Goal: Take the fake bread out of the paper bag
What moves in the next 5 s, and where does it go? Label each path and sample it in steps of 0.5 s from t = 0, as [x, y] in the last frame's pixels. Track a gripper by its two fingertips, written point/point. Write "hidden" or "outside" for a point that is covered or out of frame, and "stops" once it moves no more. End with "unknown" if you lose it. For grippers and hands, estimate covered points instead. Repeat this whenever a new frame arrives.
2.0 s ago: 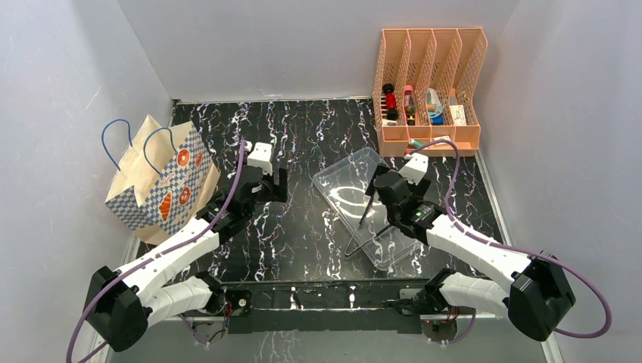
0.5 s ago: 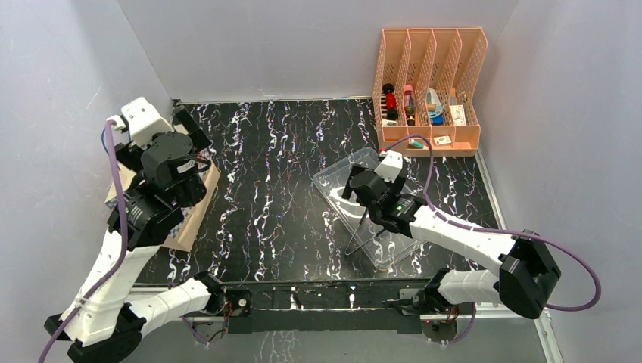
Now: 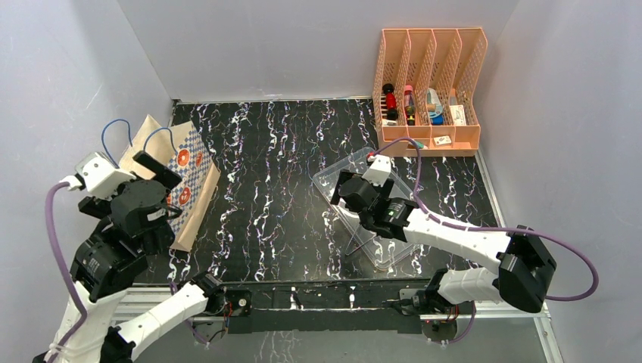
checkered paper bag: [164, 183] [164, 183] [164, 183] [164, 183] [164, 183] [164, 183] [183, 164] [219, 129] [221, 130] stops
robot's left gripper: [124, 188]/[156, 161] [160, 158]/[200, 145] [170, 110]/[213, 102] [186, 118]/[220, 112] [179, 133]/[210, 126] [192, 139]/[200, 136] [201, 136]/[201, 136] [245, 110]/[245, 110] [277, 96]/[280, 95] [266, 90]/[287, 87] [256, 77]/[280, 73]
robot's right gripper: [338, 190]/[366, 196] [335, 190]/[363, 197] [335, 188]/[364, 195] [337, 186]/[365, 193] [334, 183]/[362, 190] [333, 186]/[361, 193] [333, 186]/[361, 193] [334, 183]/[362, 190] [345, 182]/[373, 191] [346, 185]/[374, 192] [325, 190]/[353, 189]

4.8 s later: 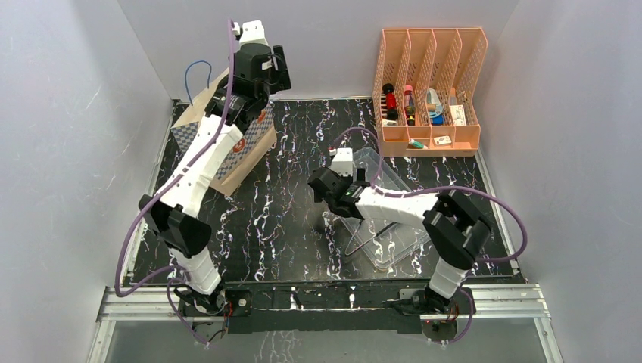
clear plastic tray: [371, 208] [371, 208] [371, 208] [365, 206] [358, 195] [351, 174] [346, 160] stops
black-tipped metal tongs: [367, 227] [367, 227] [367, 227] [351, 227] [340, 216] [336, 195] [330, 179] [327, 174] stops
robot's left gripper: [256, 77]/[280, 73] [222, 90]/[247, 83] [207, 122]/[230, 115] [195, 142]/[218, 134] [188, 153]/[210, 145] [189, 158]/[211, 150] [187, 158]/[210, 149] [185, 158]/[209, 149] [185, 159]/[219, 148] [207, 154]/[241, 152] [201, 155]/[235, 152]
robot's right gripper: [326, 190]/[353, 189] [321, 198]/[346, 194] [322, 195]/[332, 193] [320, 184]/[321, 183] [313, 165]/[315, 164] [308, 148]/[309, 147] [304, 131]/[306, 130] [304, 129]/[321, 123] [288, 106]/[307, 103] [291, 148]/[313, 150] [303, 164]/[323, 177]

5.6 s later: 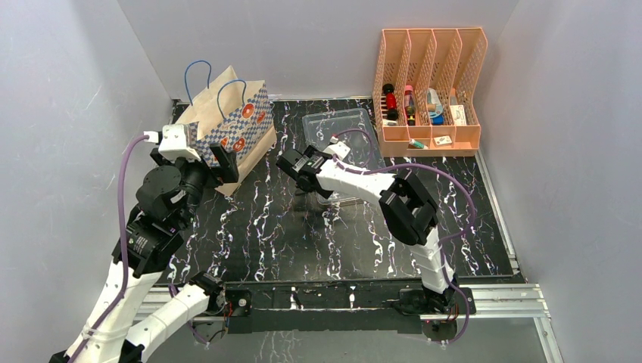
robot's left gripper: [198, 153]/[233, 150] [196, 153]/[231, 151] [197, 154]/[232, 152] [198, 155]/[233, 153] [199, 154]/[234, 152] [198, 155]/[233, 153] [187, 157]/[223, 150] [173, 141]/[210, 130] [185, 113]/[222, 104] [171, 123]/[197, 102] [178, 129]/[201, 107]
robot's right gripper: [308, 171]/[326, 186] [312, 171]/[330, 186] [312, 168]/[330, 182] [313, 167]/[329, 180] [315, 168]/[331, 177] [316, 168]/[329, 174] [320, 169]/[332, 174] [325, 169]/[338, 174] [325, 170]/[339, 173] [323, 176]/[337, 179] [320, 175]/[334, 177]

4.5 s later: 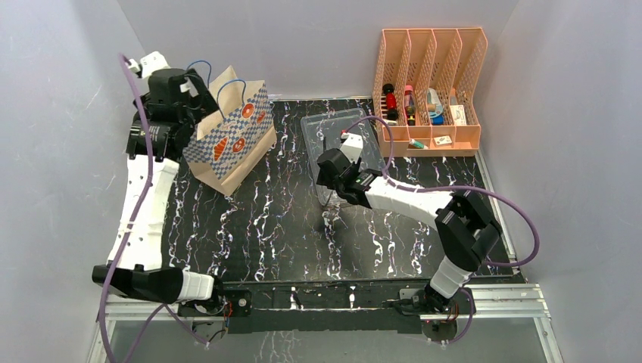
checkered paper bag: [225, 133] [225, 133] [225, 133] [225, 132] [228, 134] [240, 140] [246, 149] [251, 158] [250, 166] [250, 172] [250, 175]
black-tipped metal tongs: [332, 171] [328, 170] [325, 172] [323, 175] [324, 176] [332, 171] [336, 172] [337, 177] [339, 184] [339, 191] [332, 199]
orange fake bread: hidden hidden hidden hidden [219, 151] [241, 149] [257, 155] [266, 162] [261, 167] stops
robot's left gripper: [173, 119]/[204, 101] [178, 127]/[201, 105] [180, 136]/[202, 115] [181, 139]/[200, 119] [192, 144]/[196, 139] [203, 147]/[203, 147] [229, 165]/[229, 165] [240, 186]/[240, 186] [237, 197]/[237, 197] stops
robot's right gripper: [324, 175]/[338, 177] [321, 175]/[335, 177] [319, 176]/[333, 178] [317, 181]/[331, 183] [317, 182]/[331, 183] [320, 181]/[334, 182] [330, 176]/[345, 177] [335, 182]/[350, 182] [335, 191]/[349, 190] [341, 200]/[353, 199] [331, 216]/[344, 213]

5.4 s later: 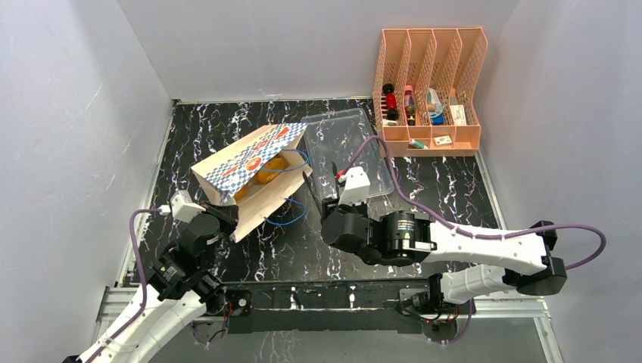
black-tipped metal tongs: [327, 206] [312, 221] [295, 235] [282, 235] [278, 226] [277, 221] [277, 219] [276, 219] [274, 219] [271, 221] [270, 223]
robot's left gripper: [235, 207]/[236, 206] [235, 211]/[237, 210] [236, 214]/[238, 213] [236, 217]/[238, 216] [237, 217]/[239, 216] [239, 219]/[241, 218] [242, 220]/[244, 218] [244, 220]/[246, 218] [247, 220]/[249, 218] stops
robot's right gripper: [325, 220]/[339, 217] [312, 242]/[325, 237] [297, 247]/[311, 242] [285, 250]/[299, 245] [280, 228]/[293, 225] [276, 226]/[288, 224] [275, 221]/[287, 220] [268, 223]/[280, 224] [270, 224]/[282, 225] [264, 224]/[276, 226] [261, 226]/[271, 229]

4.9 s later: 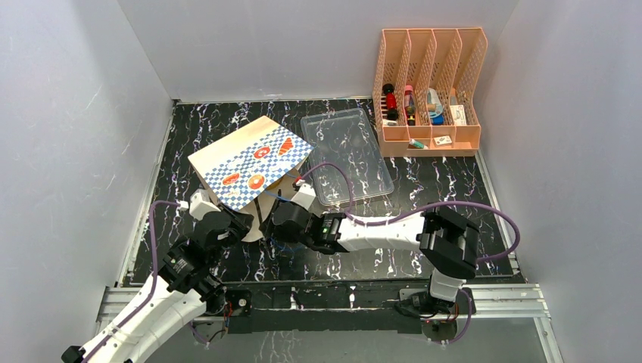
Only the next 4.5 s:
black-tipped metal tongs: [269, 223] [274, 224] [277, 226] [276, 226] [275, 227] [268, 226] [262, 225] [259, 218] stops
robot's right gripper: [262, 227]/[273, 229] [264, 227]/[273, 231] [270, 230]/[279, 235] [271, 225]/[277, 230] [271, 223]/[276, 228] [265, 228]/[270, 233] [257, 226]/[262, 231] [256, 227]/[262, 233] [252, 218]/[258, 224] [256, 222]/[258, 224]

